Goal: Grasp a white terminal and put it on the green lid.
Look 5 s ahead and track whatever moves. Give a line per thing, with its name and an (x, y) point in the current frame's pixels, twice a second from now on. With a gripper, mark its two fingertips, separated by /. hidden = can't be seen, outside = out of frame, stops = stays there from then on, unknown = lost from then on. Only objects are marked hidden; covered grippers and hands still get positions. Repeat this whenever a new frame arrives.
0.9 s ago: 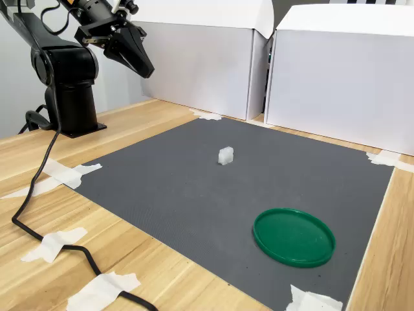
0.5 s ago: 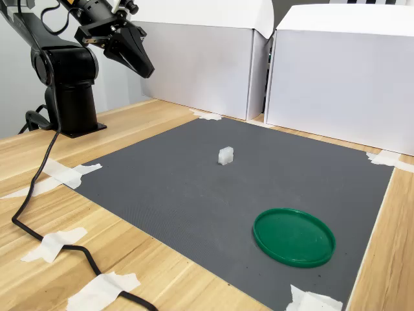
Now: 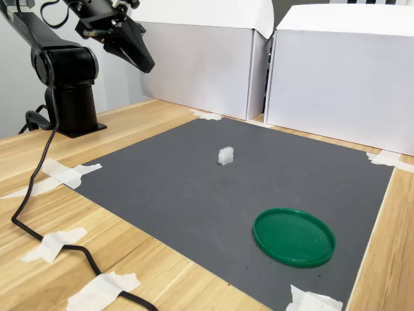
white terminal block: (226, 155) (226, 155) (226, 155) (226, 155) (226, 155) (226, 155) (226, 155) (226, 155) (226, 155) (229, 145) (237, 137)
gripper: (150, 72)/(150, 72) (158, 39)/(158, 39) (168, 55)/(167, 56) (191, 52)/(197, 51) (205, 55)/(222, 59) (210, 92)/(238, 98) (212, 113)/(239, 121) (211, 141)/(237, 156) (212, 151)/(235, 165) (225, 157)/(228, 159) (239, 127)/(241, 129)

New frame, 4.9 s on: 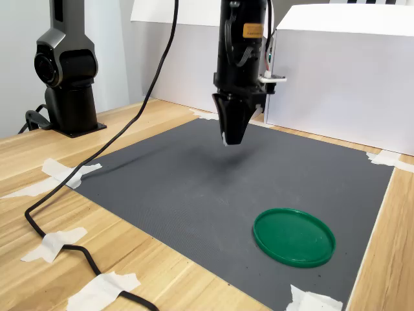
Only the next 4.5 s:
white terminal block: (231, 137) (263, 140) (274, 177) (277, 218) (278, 220) stops
gripper: (231, 137)/(233, 140) (268, 124)/(270, 126) (278, 189)/(279, 193) (277, 216)/(280, 220) (276, 206)/(289, 225) (292, 177)/(307, 199) (276, 48)/(276, 48) outside (141, 39)/(141, 39) (134, 56)/(134, 56)

